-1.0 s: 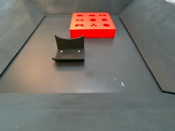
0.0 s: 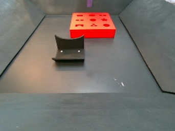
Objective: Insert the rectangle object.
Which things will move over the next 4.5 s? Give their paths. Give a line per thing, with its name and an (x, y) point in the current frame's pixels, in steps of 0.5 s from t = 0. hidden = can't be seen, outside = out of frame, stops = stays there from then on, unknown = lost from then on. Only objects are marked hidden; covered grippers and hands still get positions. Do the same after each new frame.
purple rectangular peg: (89, 3) (89, 4) (87, 6) (86, 6) (84, 6) (81, 6) (80, 6) (79, 7) stops

